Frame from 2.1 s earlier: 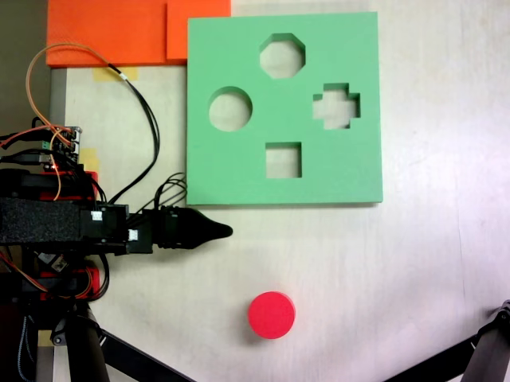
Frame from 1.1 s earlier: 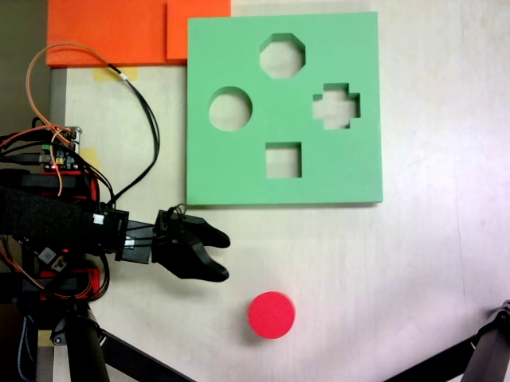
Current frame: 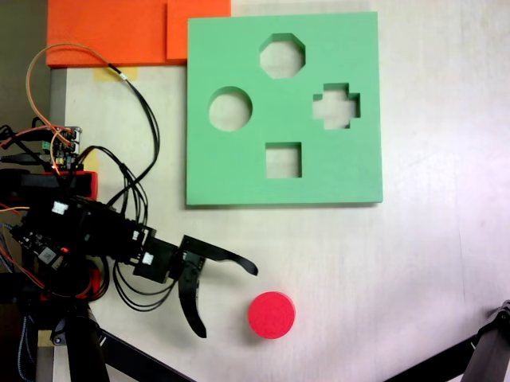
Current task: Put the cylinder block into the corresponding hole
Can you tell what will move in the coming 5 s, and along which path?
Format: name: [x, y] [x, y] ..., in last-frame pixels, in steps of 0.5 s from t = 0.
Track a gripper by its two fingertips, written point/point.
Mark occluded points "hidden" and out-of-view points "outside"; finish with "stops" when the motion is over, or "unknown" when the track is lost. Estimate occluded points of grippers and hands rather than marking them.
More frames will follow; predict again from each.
red cylinder block: [272, 314] [273, 314] [278, 313] [295, 311] [309, 312] [313, 311] [319, 310] [304, 306] [295, 228] [286, 104] [258, 85]
black robot gripper: [257, 273]/[205, 337] [287, 283]/[238, 345] [307, 288]/[266, 346] [307, 286]/[282, 335] [314, 285]/[282, 337] [328, 288]/[291, 345] [340, 291]/[316, 341] [325, 287]/[300, 337] [311, 202]/[304, 262] [284, 77]/[310, 131] [248, 58]/[284, 107]

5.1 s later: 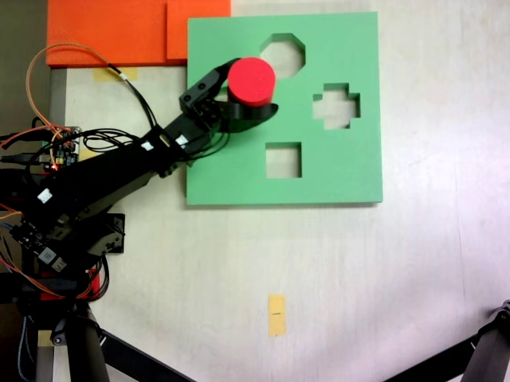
red cylinder block: [251, 87] [237, 93] [234, 95] [235, 95] [235, 96] [235, 96] [233, 95] [232, 98] [229, 103] stops
black robot gripper: [241, 60]/[277, 107] [227, 67]/[264, 112] [223, 70]/[261, 112] [224, 71]/[261, 112] [225, 72]/[261, 112] [223, 75]/[261, 138] [228, 70]/[268, 131] [225, 69]/[265, 130] [218, 65]/[254, 122] [221, 84]/[249, 121] [269, 211]/[266, 227]

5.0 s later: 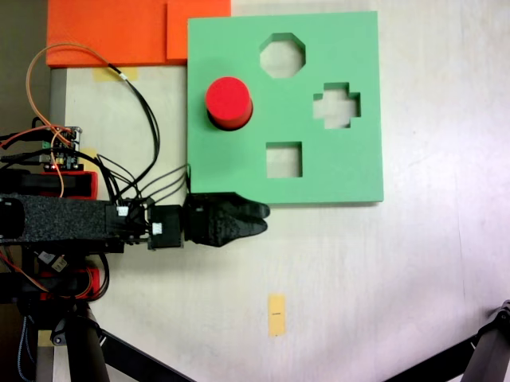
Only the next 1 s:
black robot gripper: [269, 211]/[266, 227] [232, 224]/[233, 226] [231, 232]/[232, 232]

